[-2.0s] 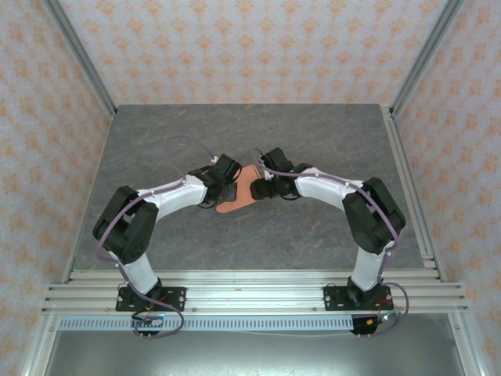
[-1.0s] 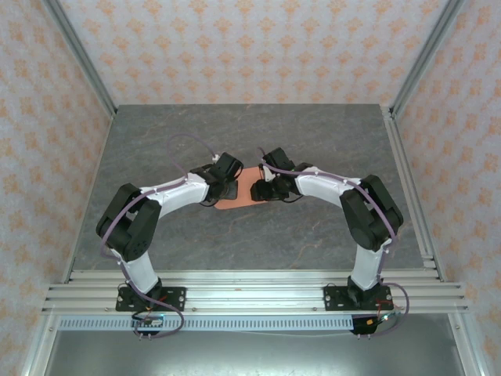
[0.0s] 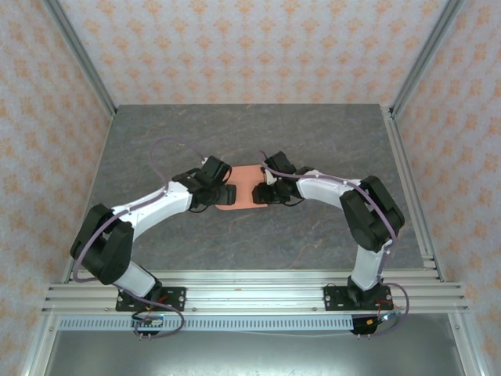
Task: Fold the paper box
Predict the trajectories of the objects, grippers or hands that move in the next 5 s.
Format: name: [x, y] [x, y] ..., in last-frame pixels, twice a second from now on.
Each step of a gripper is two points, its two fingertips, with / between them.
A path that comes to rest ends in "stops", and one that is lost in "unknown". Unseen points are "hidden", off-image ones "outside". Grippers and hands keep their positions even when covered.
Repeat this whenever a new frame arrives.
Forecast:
robot's left gripper: [207, 193]/[229, 194] [220, 177]/[238, 179] [213, 180]/[231, 182] [214, 199]/[232, 200] [220, 200]/[237, 200] [224, 199]/[240, 199] [228, 199]/[243, 198] [228, 197]/[238, 196] [228, 198]/[238, 197] [228, 217]/[239, 216] [217, 166]/[244, 171]
robot's right gripper: [256, 199]/[267, 198] [259, 197]/[272, 196] [260, 193]/[272, 193] [260, 194]/[272, 193] [261, 194]/[272, 194] [259, 194]/[270, 193] [259, 193]/[270, 193] [260, 193]/[269, 193] [261, 195]/[270, 195] [265, 206]/[274, 206] [270, 196]/[282, 197]

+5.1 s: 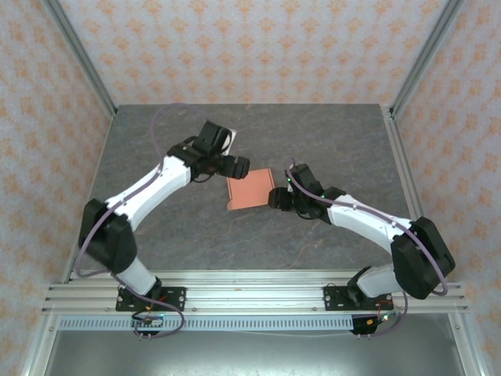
pink paper box: [250, 189] [251, 189] [251, 191] [248, 200] [243, 208] [247, 204] [252, 197] [257, 185] [255, 182] [254, 175] [254, 170]
robot's left gripper: [218, 161]/[243, 167] [233, 164]/[253, 171] [238, 178]/[253, 183] [235, 188]/[249, 189] [225, 202]/[237, 200] [227, 201]/[238, 197] [223, 193]/[240, 184] [228, 188]/[241, 181] [239, 186]/[250, 183] [236, 179]/[241, 178] [235, 180]/[239, 178]
robot's right gripper: [272, 198]/[284, 200] [275, 204]/[286, 210] [264, 206]/[275, 213] [263, 202]/[270, 207] [259, 203]/[268, 209] [255, 205]/[259, 208] [260, 194]/[260, 194] [269, 182]/[269, 182] [266, 181]/[266, 181] [265, 171]/[266, 171] [264, 170]/[269, 171]

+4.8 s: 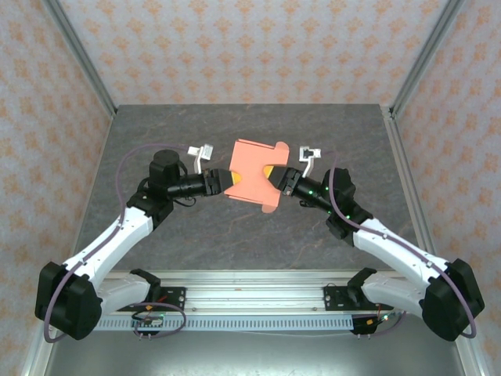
pink paper box: [256, 174] [251, 165] [243, 156] [242, 170] [261, 191] [265, 195] [264, 193] [260, 190] stops
robot's left gripper: [236, 179]/[240, 178] [232, 177]/[236, 173] [224, 168]/[226, 162] [219, 174]/[224, 168] [245, 196]/[251, 194] [239, 185]/[255, 183] [219, 187]/[242, 189] [233, 215]/[258, 220] [226, 189]/[246, 196] [218, 185]/[237, 193] [227, 187]/[244, 193]
robot's right gripper: [265, 169]/[268, 169] [267, 182]/[276, 179] [269, 193]/[278, 188] [279, 177]/[289, 175] [285, 181]/[299, 182] [282, 168]/[294, 170] [280, 174]/[291, 175] [279, 191]/[290, 191] [281, 190]/[293, 192] [276, 198]/[290, 202] [269, 199]/[282, 202]

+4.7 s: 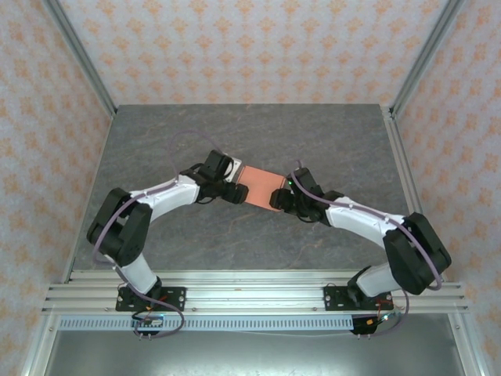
robot's left gripper: [225, 185]/[243, 193] [227, 187]/[245, 194] [230, 190]/[248, 196] [227, 190]/[250, 198] [229, 192]/[252, 199] [228, 199]/[252, 206] [229, 199]/[253, 205] [230, 188]/[254, 192] [228, 187]/[249, 190] [230, 189]/[248, 190] [232, 189]/[250, 190]
robot's right gripper: [274, 200]/[288, 204] [267, 199]/[281, 202] [266, 201]/[280, 204] [265, 201]/[280, 205] [265, 202]/[282, 205] [264, 203]/[281, 206] [264, 204]/[283, 205] [272, 193]/[291, 191] [268, 197]/[284, 195] [265, 195]/[280, 193] [265, 197]/[278, 196]

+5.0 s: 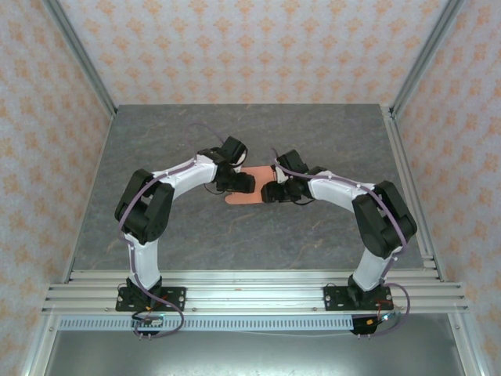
robot's left gripper: [232, 189]/[250, 190] [233, 189]/[250, 190] [230, 189]/[252, 190] [225, 187]/[249, 189] [231, 185]/[249, 187] [226, 190]/[248, 192] [227, 194]/[250, 198] [232, 198]/[253, 201] [238, 199]/[257, 199] [238, 199]/[254, 199] [239, 200]/[251, 200]

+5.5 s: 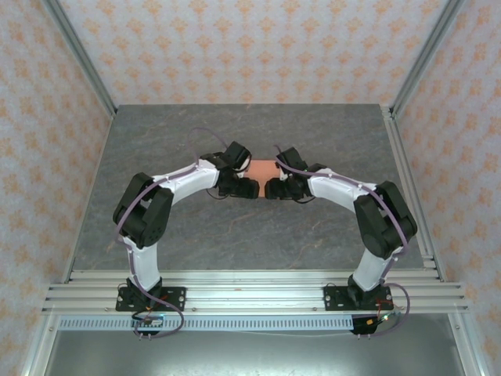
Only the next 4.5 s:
pink paper box: [260, 179] [260, 179] [260, 179] [258, 182] [256, 184] [255, 184] [255, 185] [253, 187] [251, 192] [250, 193]
robot's left gripper: [234, 193]/[253, 194] [231, 147]/[255, 152] [245, 155]/[259, 157] [243, 161]/[254, 162] [242, 166]/[251, 166] [242, 165]/[250, 165] [242, 165]/[250, 166] [240, 166]/[251, 166] [227, 171]/[242, 170] [221, 179]/[237, 174]
robot's right gripper: [269, 193]/[283, 193] [277, 180]/[293, 184] [269, 196]/[280, 203] [263, 196]/[271, 202] [263, 195]/[268, 200] [262, 195]/[266, 199] [263, 196]/[267, 200] [264, 199]/[265, 200] [265, 199]/[265, 199] [270, 200]/[270, 200]

